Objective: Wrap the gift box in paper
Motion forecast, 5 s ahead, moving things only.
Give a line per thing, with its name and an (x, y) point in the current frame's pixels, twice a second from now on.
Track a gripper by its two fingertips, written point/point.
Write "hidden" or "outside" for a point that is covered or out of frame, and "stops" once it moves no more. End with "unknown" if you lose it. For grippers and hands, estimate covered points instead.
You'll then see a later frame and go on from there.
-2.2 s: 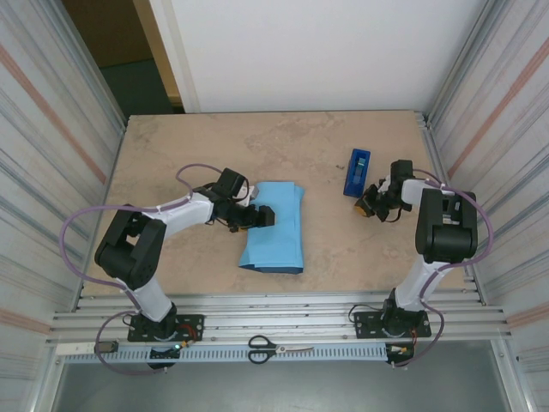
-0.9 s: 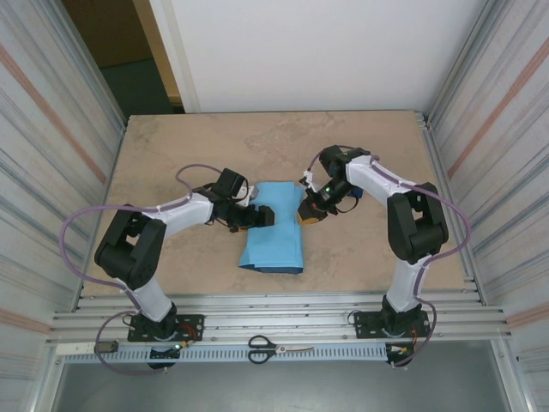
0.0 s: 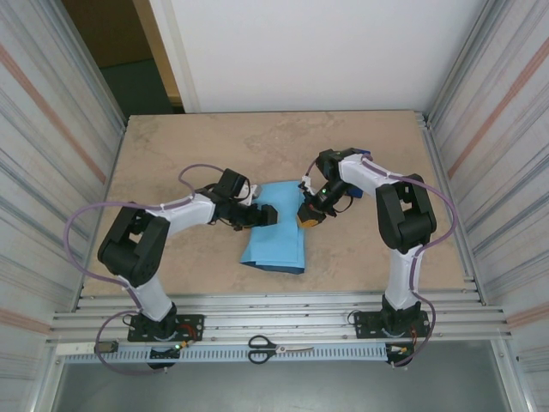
robot's right gripper: (298, 226)/(299, 226) (299, 224)/(301, 225) (300, 223)/(303, 224) (298, 222)/(303, 223) (296, 219)/(305, 223) (301, 216)/(306, 218) (295, 221)/(298, 222) stops

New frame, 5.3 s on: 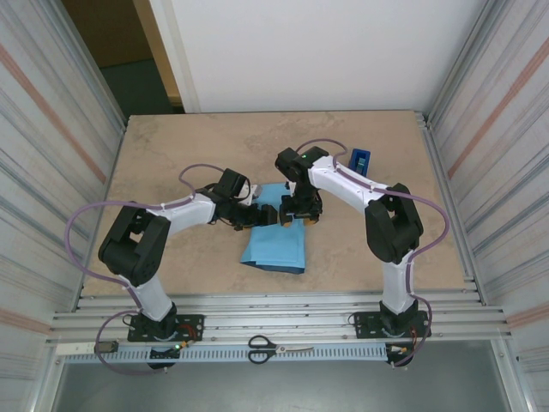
robot's right gripper: (288, 225)/(304, 224) (296, 223)/(307, 223) (293, 215)/(293, 216) (297, 219)/(298, 219) (297, 226)/(297, 227) (298, 223)/(298, 223) (297, 213)/(297, 214) (298, 217)/(298, 217) (299, 227)/(299, 227) (300, 211)/(314, 218) (300, 205)/(316, 214)

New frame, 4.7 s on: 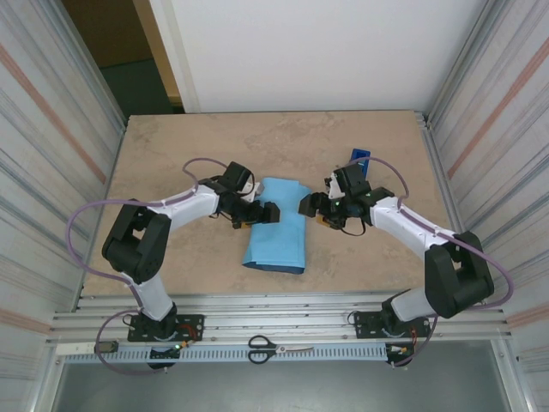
robot's left gripper: (256, 224)/(277, 221) (253, 220)/(274, 214) (255, 219)/(273, 212) (249, 218)/(271, 210) (219, 210)/(245, 209) (220, 224)/(242, 220) (240, 225)/(263, 222) (248, 228)/(268, 226) stops
robot's right gripper: (300, 211)/(317, 219) (295, 202)/(309, 210) (289, 193)/(301, 200) (309, 194)/(327, 202) (340, 205)/(365, 212) (314, 238)/(332, 237) (301, 243)/(317, 241) (299, 242)/(311, 241) (299, 245)/(309, 243) stops

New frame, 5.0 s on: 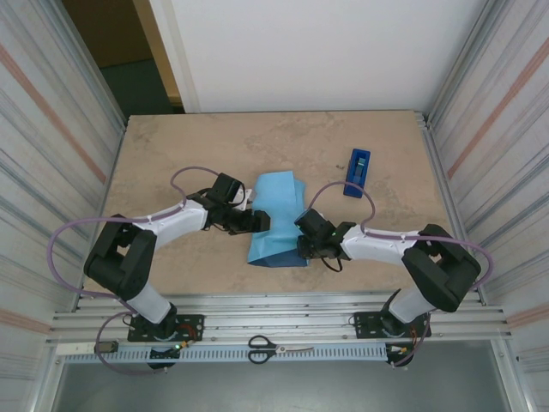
robot's left gripper: (252, 229)/(269, 228) (253, 229)/(269, 228) (253, 229)/(269, 227) (253, 229)/(269, 227) (253, 229)/(269, 227) (253, 229)/(269, 227) (252, 229)/(269, 227) (253, 224)/(272, 222) (247, 224)/(268, 223) (243, 236)/(263, 235) (248, 245)/(268, 247)
robot's right gripper: (302, 247)/(310, 246) (305, 247)/(305, 247) (304, 249)/(310, 248) (305, 253)/(306, 253) (306, 258)/(313, 257) (306, 257)/(311, 256) (319, 245)/(332, 244) (302, 218)/(327, 224) (289, 211)/(311, 218) (286, 216)/(308, 222) (286, 216)/(307, 222)

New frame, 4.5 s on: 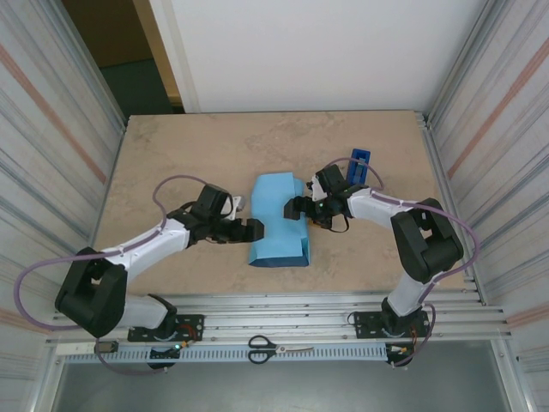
robot's left gripper: (243, 235)/(263, 234) (248, 245)/(268, 247) (249, 248)/(265, 250) (252, 248)/(264, 249) (249, 248)/(260, 248) (249, 248)/(259, 248) (251, 251)/(257, 251) (254, 251)/(254, 251) (253, 251)/(257, 252) (256, 255)/(256, 255) (252, 258)/(257, 258)

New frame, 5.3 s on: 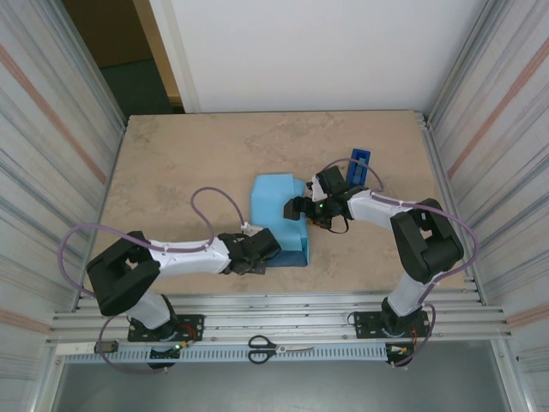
robot's left gripper: (254, 260)/(254, 260) (245, 257)/(258, 259) (247, 226)/(268, 236) (269, 219)/(282, 241) (272, 218)/(283, 240) (273, 219)/(283, 240) (273, 219)/(283, 239) (273, 219)/(283, 239) (273, 219)/(283, 239) (274, 219)/(284, 238) (276, 216)/(287, 235)
robot's right gripper: (286, 216)/(307, 222) (286, 216)/(307, 221) (288, 208)/(311, 214) (317, 209)/(339, 220) (326, 235)/(340, 245) (322, 241)/(330, 246) (310, 252)/(310, 252) (304, 252)/(305, 252) (300, 247)/(301, 247) (302, 243)/(303, 243) (303, 238)/(303, 239)

